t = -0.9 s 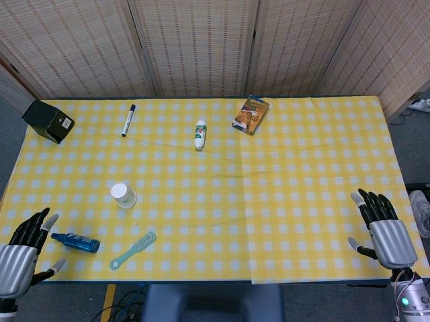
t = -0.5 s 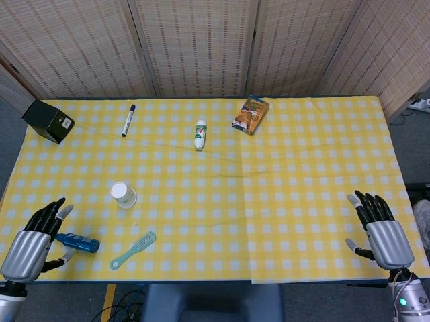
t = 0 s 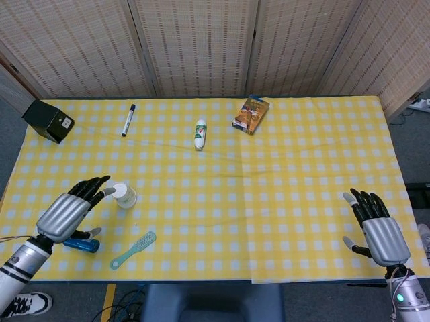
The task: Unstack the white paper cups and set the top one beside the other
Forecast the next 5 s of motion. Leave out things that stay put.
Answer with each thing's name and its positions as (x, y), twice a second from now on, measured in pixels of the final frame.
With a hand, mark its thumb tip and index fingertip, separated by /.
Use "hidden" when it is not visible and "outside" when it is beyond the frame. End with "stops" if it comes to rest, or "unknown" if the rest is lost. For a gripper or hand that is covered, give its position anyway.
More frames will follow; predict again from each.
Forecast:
white paper cup: (124, 195) (124, 195) (124, 195) (124, 195) (124, 195) (123, 195) (121, 194) (117, 191) (109, 186) (95, 184) (81, 187)
left hand: (100, 229)/(114, 190) (126, 208)/(146, 176) (121, 208)/(143, 180) (118, 206)/(139, 182) (116, 200)/(133, 180) (113, 199)/(129, 181) (111, 198)/(126, 180) (106, 197)/(123, 179) (99, 196)/(117, 176) (84, 194)/(100, 172) (71, 196)/(84, 173)

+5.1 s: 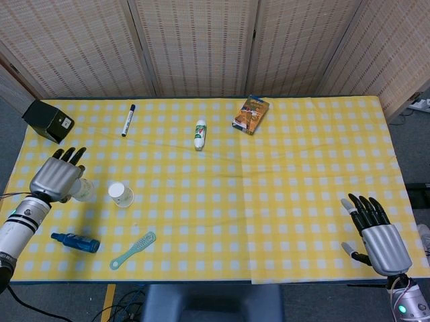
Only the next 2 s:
white paper cup: (79, 188) (83, 195) (91, 195) stops
left hand: (69, 197)/(81, 174) (71, 203)/(81, 181) (80, 203)/(89, 182) (76, 199)/(93, 161) (46, 213)/(42, 164)

